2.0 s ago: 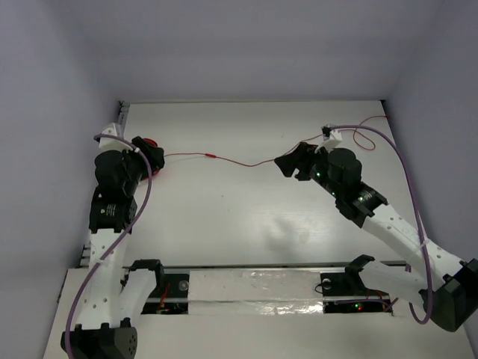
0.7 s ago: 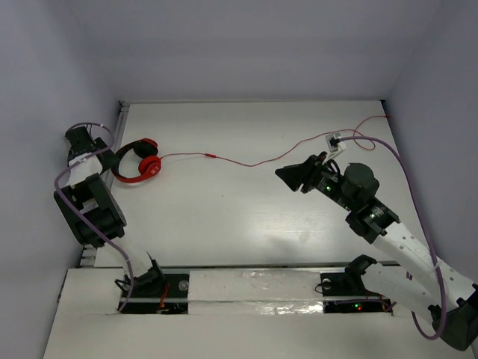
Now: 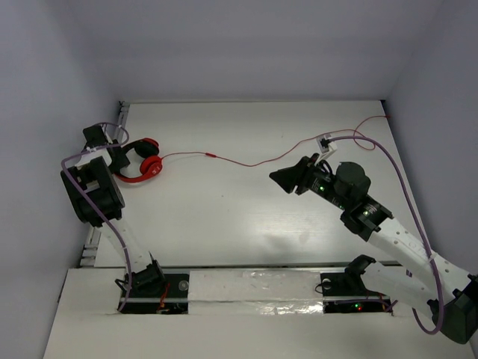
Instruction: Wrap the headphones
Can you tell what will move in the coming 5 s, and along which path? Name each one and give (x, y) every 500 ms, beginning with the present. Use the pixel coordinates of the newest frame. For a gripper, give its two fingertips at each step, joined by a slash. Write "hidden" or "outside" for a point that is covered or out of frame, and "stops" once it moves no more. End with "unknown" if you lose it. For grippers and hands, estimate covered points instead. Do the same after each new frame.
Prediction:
red and black headphones: (139, 160) (142, 158) (152, 149) (192, 119) (208, 117) (209, 113) (208, 106) (205, 101) (182, 68) (175, 64) (171, 96)
thin red headphone cable: (288, 151) (288, 150) (291, 149) (307, 143) (313, 142) (313, 142) (312, 141) (313, 138) (301, 130) (284, 136) (261, 157)
robot's left gripper: (115, 172)/(126, 166) (118, 168)/(122, 166) (129, 161)/(132, 160) (171, 115)/(174, 115) (186, 113)/(189, 113) (184, 105)/(187, 104) (184, 102)/(187, 101) (181, 96)/(184, 96) (160, 63)/(162, 63) (159, 68)/(161, 67) (167, 119)/(168, 116)
robot's right gripper: (269, 174)/(276, 172) (269, 173)/(275, 171) (272, 172)/(272, 172) (267, 170)/(273, 167) (248, 170)/(261, 163) (262, 162)/(262, 162) (260, 166)/(272, 160) (271, 151)/(282, 148) (267, 150)/(277, 146) (267, 153)/(267, 153) (255, 189)/(255, 189)

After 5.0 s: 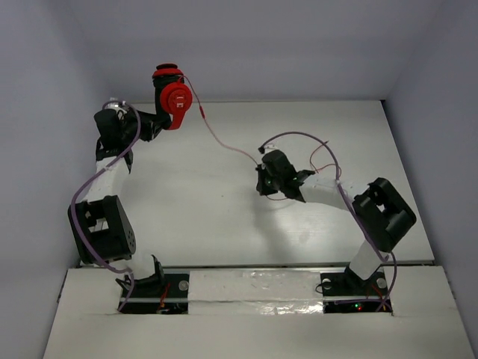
red and black headphones: (171, 96) (210, 114) (239, 146) (253, 166) (253, 172) (246, 162) (241, 143) (236, 122) (228, 99) (215, 85) (202, 87)
thin red headphone cable: (261, 157) (252, 157) (263, 176) (272, 185) (273, 181) (268, 171) (261, 164) (254, 156) (247, 145) (234, 130) (221, 126)
robot's left gripper: (167, 119)/(168, 116) (188, 129)/(190, 127) (215, 146)/(218, 146) (232, 158)/(235, 158) (233, 162)/(236, 163) (227, 149)/(230, 150) (224, 128)/(227, 128) (220, 115)/(222, 115) (207, 99)/(209, 98) (191, 85)/(193, 83) (171, 111)/(174, 109)
robot's right gripper: (255, 189)/(255, 189) (240, 198)/(240, 198) (254, 171)/(254, 171) (276, 149)/(276, 149) (294, 130)/(294, 130) (286, 138)/(286, 138) (260, 152)/(261, 152) (243, 160)/(246, 158) (237, 178)/(239, 176) (235, 186)/(236, 186) (234, 199)/(234, 199)

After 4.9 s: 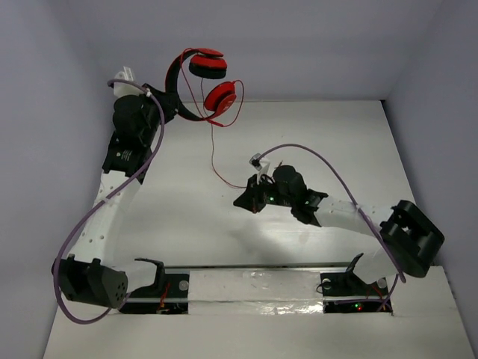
red and black headphones: (202, 85) (203, 92) (205, 99) (207, 107) (207, 108) (193, 93) (188, 99) (205, 116) (234, 149) (240, 168) (247, 187)
thin red headphone cable: (221, 126) (220, 126) (219, 126) (220, 132) (220, 134) (218, 129) (221, 145) (229, 160) (250, 180) (254, 187) (258, 194)
robot's left gripper: (173, 96)/(176, 94) (171, 104)/(174, 102) (179, 105)/(182, 103) (180, 107)/(183, 106) (181, 109)/(184, 108) (161, 101)/(164, 99) (156, 111)/(159, 109) (170, 126)/(173, 124) (201, 148)/(204, 148) (214, 171)/(218, 172) (220, 176)/(223, 178)
robot's right gripper: (233, 203)/(233, 203) (231, 176)/(239, 173) (211, 161)/(219, 159) (207, 150)/(216, 150) (205, 151)/(205, 151) (218, 178)/(218, 178) (230, 207)/(230, 207) (235, 221)/(235, 221) (248, 196)/(248, 196) (259, 172)/(259, 172) (272, 151)/(272, 151)

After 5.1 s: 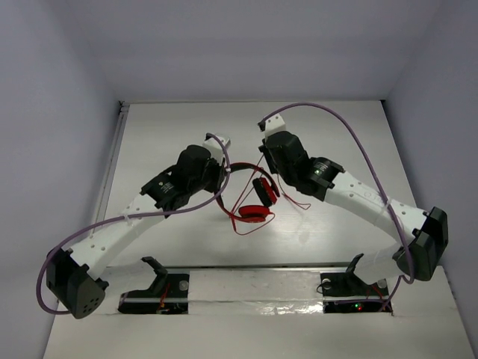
red and black headphones: (249, 192) (246, 186) (245, 179) (245, 167) (246, 153) (245, 138) (246, 135) (246, 136) (246, 134) (237, 111) (226, 115)
thin red headphone cable: (259, 196) (255, 190) (250, 182) (250, 172) (249, 159) (250, 146) (250, 147) (250, 147) (249, 144) (247, 131) (236, 136)
robot's left gripper: (220, 175)/(223, 177) (216, 166)/(219, 167) (224, 159)/(227, 161) (224, 146)/(227, 147) (222, 135)/(224, 136) (220, 122)/(223, 122) (220, 118)/(224, 119) (221, 118)/(224, 119) (221, 116)/(224, 117) (207, 109)/(210, 108) (194, 120)/(198, 118)
robot's right gripper: (273, 152)/(273, 152) (270, 153)/(270, 153) (253, 161)/(258, 158) (256, 163)/(256, 163) (262, 164)/(267, 163) (279, 168)/(286, 168) (267, 183)/(271, 182) (264, 179)/(271, 175) (258, 174)/(258, 174) (246, 200)/(246, 200) (246, 216)/(246, 216)

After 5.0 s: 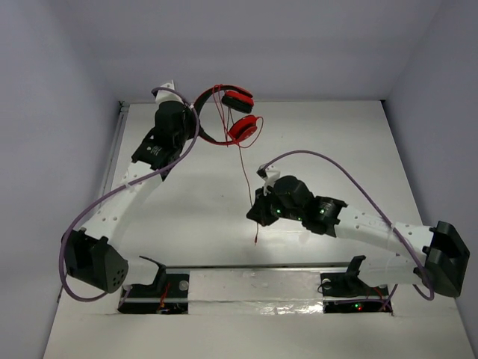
red and black headphones: (226, 115) (237, 152) (244, 178) (251, 203) (249, 208) (249, 192) (256, 179) (259, 166) (258, 167) (256, 173) (254, 181)
thin red headphone cable: (236, 136) (244, 163) (250, 185) (256, 206) (251, 211) (251, 193) (258, 178) (260, 167) (258, 169) (256, 176) (254, 184)
robot's left gripper: (194, 120)/(198, 118) (205, 144)/(209, 144) (222, 170)/(225, 172) (226, 184)/(229, 186) (230, 184)/(233, 186) (227, 167)/(230, 169) (231, 163)/(234, 164) (234, 155)/(238, 156) (224, 160)/(228, 161) (229, 162)/(233, 163) (229, 168)/(233, 169)
robot's right gripper: (246, 216)/(246, 216) (252, 207)/(252, 207) (262, 194)/(262, 194) (272, 184)/(272, 184) (274, 180)/(274, 180) (276, 180)/(280, 179) (269, 202)/(273, 201) (276, 204)/(284, 204) (291, 195)/(291, 195) (253, 165)/(257, 164) (234, 171)/(238, 171)

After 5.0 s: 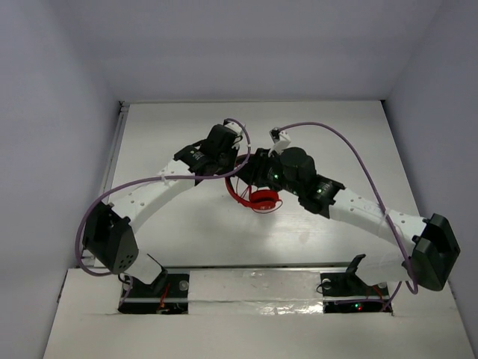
red and black headphones: (254, 181) (254, 179) (255, 183) (255, 178) (253, 178) (257, 173) (272, 162) (277, 167) stops
thin red headphone cable: (254, 185) (255, 182) (255, 187) (256, 180) (253, 181) (257, 175) (271, 164) (275, 167) stops
robot's left gripper: (229, 168)/(233, 169) (230, 166)/(233, 167) (229, 171)/(233, 172) (227, 168)/(231, 169) (225, 168)/(228, 169) (230, 161)/(233, 162) (245, 152)/(249, 153) (251, 155)/(257, 157) (230, 145)/(257, 148) (194, 157)/(224, 153) (178, 165)/(207, 161)
robot's right gripper: (234, 171)/(238, 171) (233, 172)/(236, 172) (236, 168)/(236, 168) (254, 156)/(254, 156) (256, 155)/(267, 159) (285, 156)/(285, 156) (301, 165)/(302, 165) (297, 171)/(311, 175) (303, 170)/(311, 172) (328, 163)/(329, 163) (340, 165)/(352, 171)

